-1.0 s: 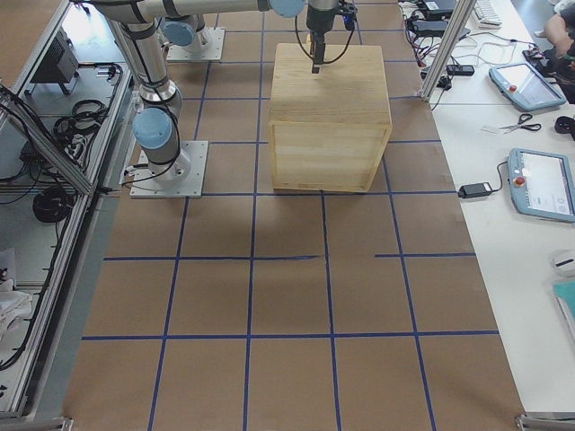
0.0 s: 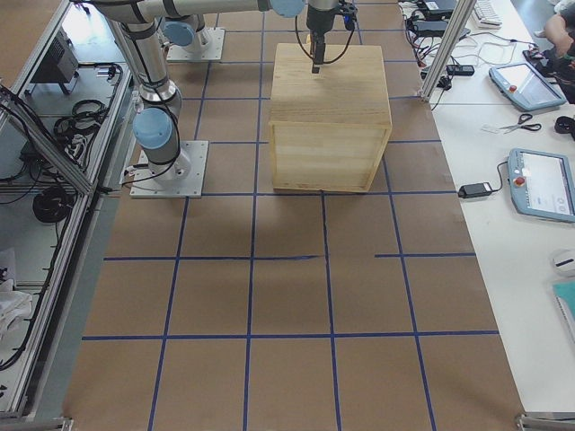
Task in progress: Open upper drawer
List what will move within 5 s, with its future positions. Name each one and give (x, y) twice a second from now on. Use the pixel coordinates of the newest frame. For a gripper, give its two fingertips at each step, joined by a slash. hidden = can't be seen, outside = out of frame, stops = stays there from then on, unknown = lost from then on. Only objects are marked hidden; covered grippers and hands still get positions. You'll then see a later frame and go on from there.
robot's left gripper: outside outside outside (330, 9)/(334, 15) (336, 32)/(341, 35) (335, 49)/(339, 51) (331, 57)/(333, 61) (331, 60)/(332, 64) (331, 62)/(332, 67) (329, 61)/(329, 67) (328, 58)/(328, 65)

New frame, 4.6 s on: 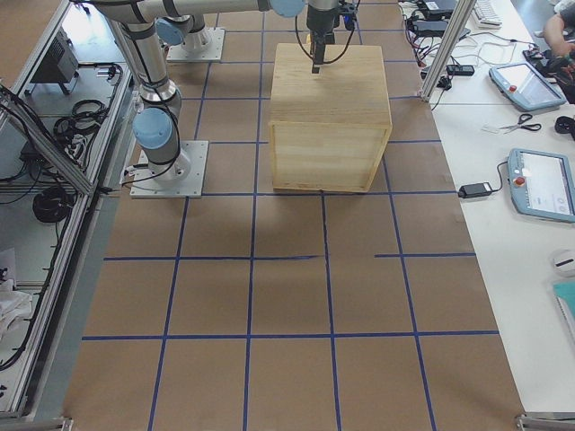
wooden upper drawer: hidden hidden hidden (329, 54) (329, 49) (329, 44) stops
robot's left gripper: (328, 60)/(328, 66) (329, 56)/(329, 63) (331, 46)/(331, 52) (331, 43)/(332, 49) (331, 35)/(333, 41) (330, 28)/(332, 33) (330, 25)/(332, 30) (327, 16)/(330, 22) outside/(320, 5) outside outside

